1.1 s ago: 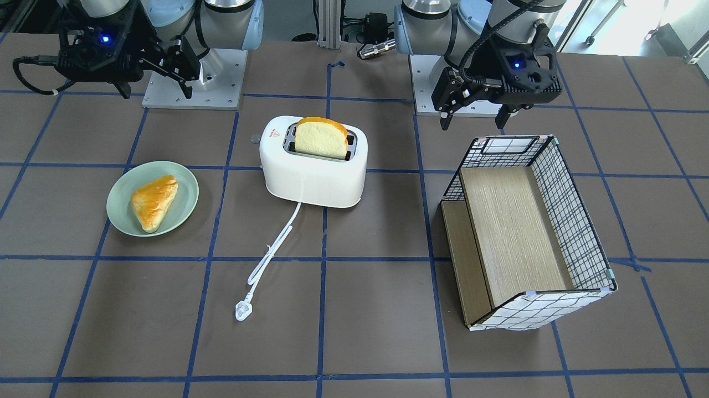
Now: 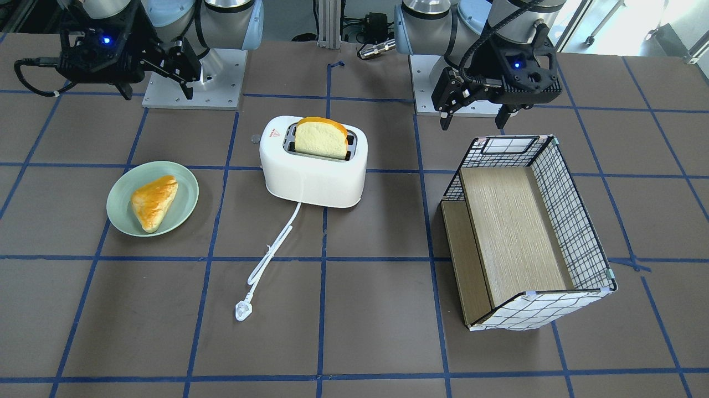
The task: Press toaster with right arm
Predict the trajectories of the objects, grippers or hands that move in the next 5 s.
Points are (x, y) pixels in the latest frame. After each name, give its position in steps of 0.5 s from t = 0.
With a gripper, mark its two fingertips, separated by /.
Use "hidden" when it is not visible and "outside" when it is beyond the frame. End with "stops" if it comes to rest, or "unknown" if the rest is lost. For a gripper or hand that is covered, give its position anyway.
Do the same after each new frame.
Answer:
robot's right gripper: (189, 96)/(133, 96) (191, 99)/(139, 99) (201, 111)/(195, 111) (223, 117)/(223, 117) (237, 125)/(237, 125) (247, 131)/(247, 131) (250, 133)/(250, 133) (251, 133)/(251, 134) (252, 137)/(252, 137) (253, 141)/(253, 141) (253, 142)/(253, 142)

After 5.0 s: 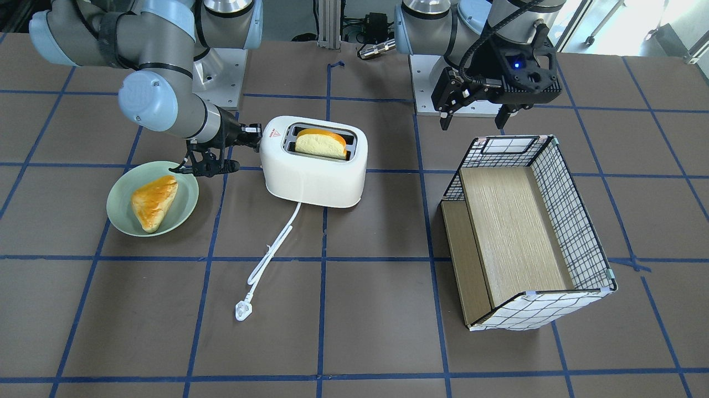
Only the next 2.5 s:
robot's right gripper: (253, 142)/(253, 142) (252, 143)/(252, 143) (251, 142)/(238, 143) (230, 122)/(186, 126) (200, 100)/(147, 100) (194, 102)/(140, 97)

